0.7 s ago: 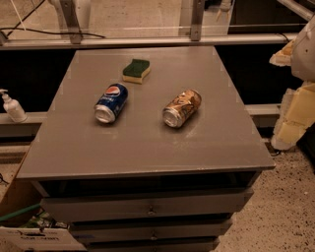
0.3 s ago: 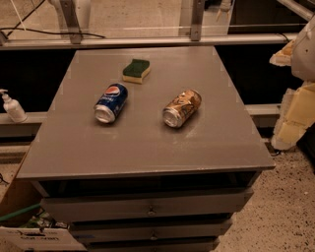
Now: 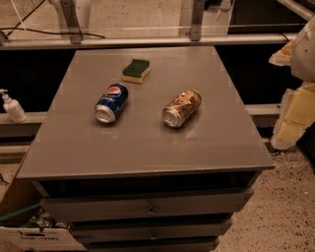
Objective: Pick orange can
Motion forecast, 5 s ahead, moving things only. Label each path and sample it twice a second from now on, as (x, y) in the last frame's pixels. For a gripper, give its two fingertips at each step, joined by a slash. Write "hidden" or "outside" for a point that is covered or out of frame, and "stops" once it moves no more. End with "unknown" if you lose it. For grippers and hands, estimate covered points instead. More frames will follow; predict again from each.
robot gripper: (269, 61)/(278, 147) (239, 68)/(258, 145) (217, 75)/(244, 143) (199, 81)/(232, 143) (184, 83)/(220, 140) (171, 84)/(209, 138) (161, 87)/(202, 137) (154, 89)/(196, 136) (157, 98)/(189, 133) (162, 106)/(184, 130) (160, 107)/(181, 130)

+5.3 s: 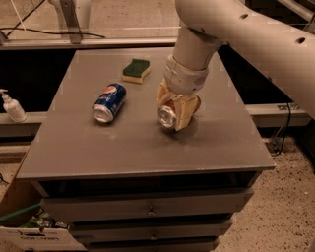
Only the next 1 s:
orange can: (179, 109) (164, 106) (147, 99)
robot gripper: (158, 107)/(178, 130) (142, 102)/(163, 127) (124, 94)/(148, 120)

